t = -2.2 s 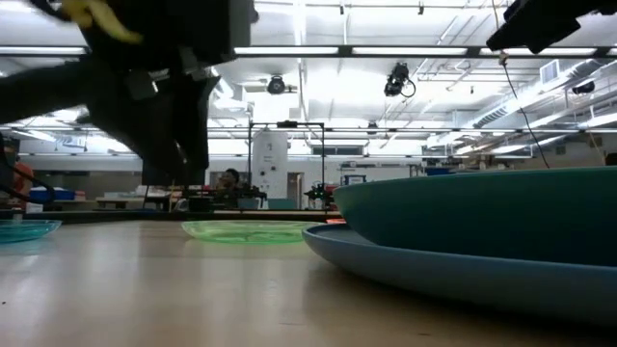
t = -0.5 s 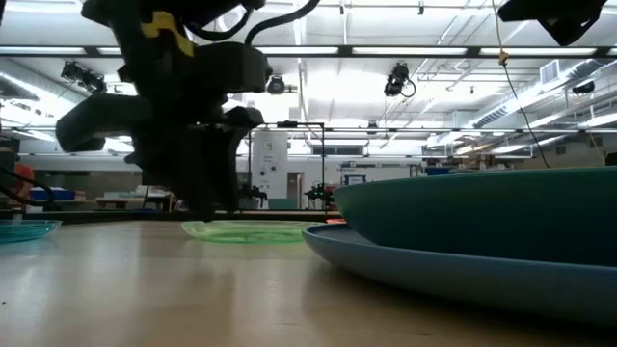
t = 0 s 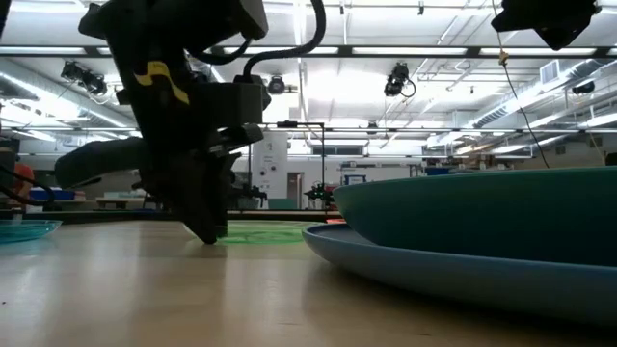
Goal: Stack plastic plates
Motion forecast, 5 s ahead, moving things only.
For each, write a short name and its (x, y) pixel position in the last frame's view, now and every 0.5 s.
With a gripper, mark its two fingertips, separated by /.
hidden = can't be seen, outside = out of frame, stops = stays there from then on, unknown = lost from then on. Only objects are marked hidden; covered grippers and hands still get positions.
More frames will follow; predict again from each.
translucent green plate: (256, 231) (283, 208) (316, 162) (369, 117) (430, 141) (489, 135) (536, 130) hidden hidden hidden hidden
robot's left gripper: (226, 238)/(217, 243) (246, 209)/(245, 209) (284, 146)/(284, 146) (328, 111)/(328, 111) (367, 137)/(367, 137) (412, 133)/(412, 134) (433, 127)/(426, 134) (432, 120)/(411, 141) (386, 94)/(374, 99) (311, 117)/(301, 121) (288, 119)/(282, 120)
robot's right gripper: (507, 8)/(496, 27) (504, 12)/(493, 29) (482, 11)/(474, 25) (486, 16)/(478, 29) (485, 12)/(478, 26) outside/(475, 13) outside/(477, 0) outside (439, 69)/(437, 77) (402, 114)/(404, 118) (408, 148)/(411, 150)

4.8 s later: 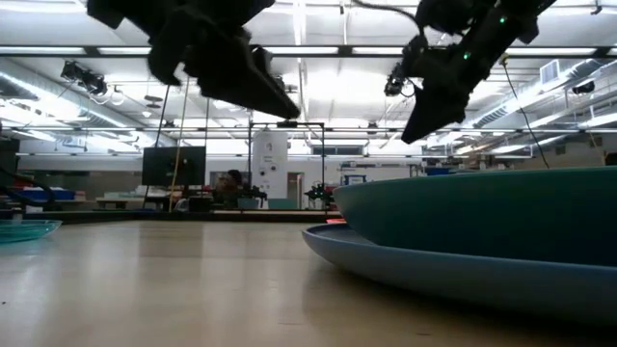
translucent pink plate: hidden hidden hidden hidden hidden hidden hidden hidden hidden (424, 160) (424, 122)
robot's left gripper: (298, 114)/(291, 115) (273, 132)/(266, 134) (271, 130)/(265, 132) (236, 164)/(232, 169) (236, 160)/(235, 167) (236, 160)/(234, 167) (236, 160)/(234, 167) (236, 160)/(234, 167) (234, 160)/(232, 164) (233, 157)/(231, 159) (247, 153)/(246, 158)
robot's right gripper: (402, 139)/(405, 141) (418, 173)/(420, 174) (433, 203)/(435, 201) (451, 210)/(451, 205) (457, 222)/(454, 215) (463, 230)/(459, 223) (465, 229)/(462, 223) (465, 231)/(465, 231) (450, 206)/(450, 206) (438, 148)/(438, 148) (461, 104)/(461, 104)

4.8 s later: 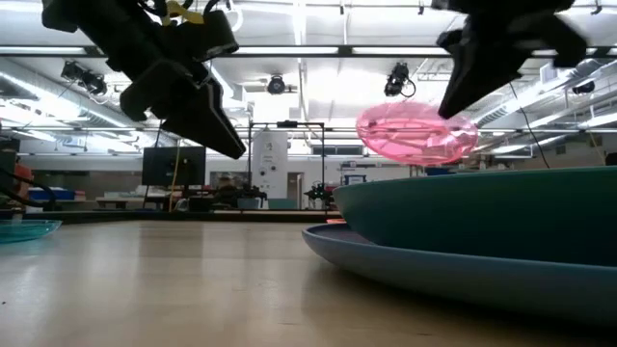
translucent pink plate: (416, 133) (436, 106) (476, 83) (520, 146) hidden hidden hidden hidden hidden hidden hidden
robot's left gripper: (244, 151)/(242, 155) (249, 154)/(249, 159) (248, 157)/(249, 159) (256, 147)/(258, 143) (257, 142)/(258, 136) (253, 144)/(258, 132) (241, 141)/(243, 127) (229, 140)/(229, 124) (224, 136)/(223, 119) stops
robot's right gripper: (443, 115)/(443, 115) (487, 71)/(487, 71) (570, 23)/(569, 23) outside outside (497, 82)/(475, 85) (425, 142)/(415, 138) (407, 183)/(394, 175) (408, 208)/(396, 195) (426, 227)/(412, 213) (427, 231)/(419, 223)

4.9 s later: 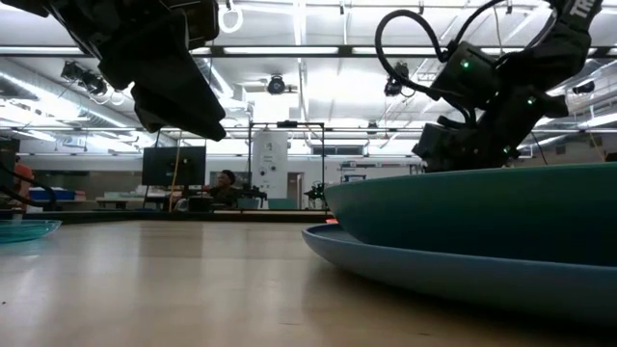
translucent orange plate: (388, 227) hidden hidden hidden (421, 133) (468, 142) (514, 151) (542, 156) hidden hidden hidden
robot's left gripper: (224, 136)/(224, 118) (231, 125)/(228, 107) (250, 100)/(241, 86) (256, 98)/(241, 94) (273, 111)/(266, 109) (281, 100)/(276, 98) (281, 101)/(276, 97) (267, 118)/(265, 110) (240, 146)/(241, 135) (207, 117)/(206, 104) (164, 131)/(164, 120)
robot's right gripper: (427, 231)/(418, 222) (427, 231)/(426, 231) (425, 215)/(425, 215) (425, 152)/(424, 152) (463, 98)/(462, 98) (511, 105)/(510, 105) (582, 84)/(580, 84) outside outside (588, 80)/(536, 90) (498, 119)/(477, 115)

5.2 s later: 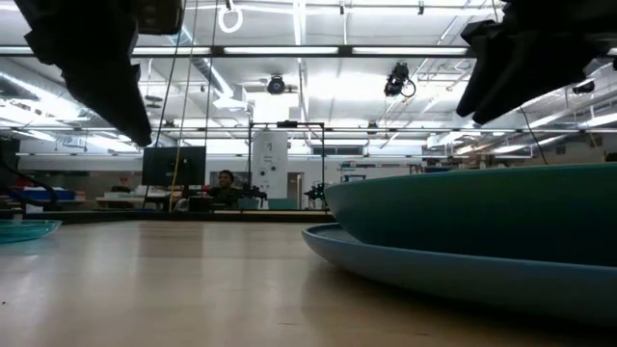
translucent blue plate: (6, 230) (6, 230) (6, 230) (6, 230) (6, 230) (6, 230) (2, 229) (52, 219) (168, 166) (265, 157) (358, 142)
robot's left gripper: (149, 144)/(149, 134) (122, 182)/(124, 180) (72, 180)/(73, 189) outside outside outside outside outside (119, 167)/(119, 167) (197, 168)/(197, 168) (283, 157)/(283, 157)
robot's right gripper: (479, 119)/(462, 114) (454, 120)/(445, 111) (441, 114)/(433, 107) (429, 111)/(423, 104) (396, 101)/(389, 96) (386, 93)/(379, 90) (400, 84)/(389, 85) (436, 98)/(425, 102) (468, 93)/(455, 102) (506, 86)/(492, 100) (519, 67)/(510, 76)

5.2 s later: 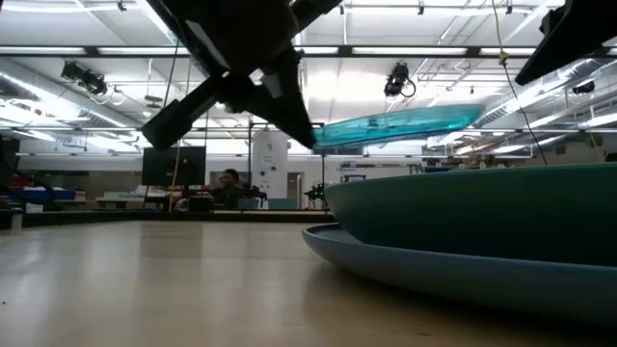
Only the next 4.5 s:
translucent blue plate: (396, 127) (519, 60) (550, 100) (566, 140) (564, 166) (564, 166) (564, 166) (547, 169) (521, 173) hidden
opaque teal deep plate: (522, 214) (522, 214) (522, 214) (522, 214) (522, 214) (522, 214) (522, 214) (515, 215) (504, 216) (504, 216)
robot's left gripper: (311, 144)/(311, 144) (383, 122)/(383, 122) (411, 134)/(410, 134) (440, 143)/(422, 162) (441, 128)/(412, 160) (407, 65)/(391, 76) (366, 52)/(352, 44) (343, 67)/(328, 53) (335, 67)/(318, 50) (331, 71)/(315, 54)
robot's right gripper: (528, 75)/(520, 82) (541, 81)/(534, 88) (523, 52)/(519, 62) (522, 47)/(518, 57) (530, 47)/(525, 59) outside/(607, 62) outside outside outside outside

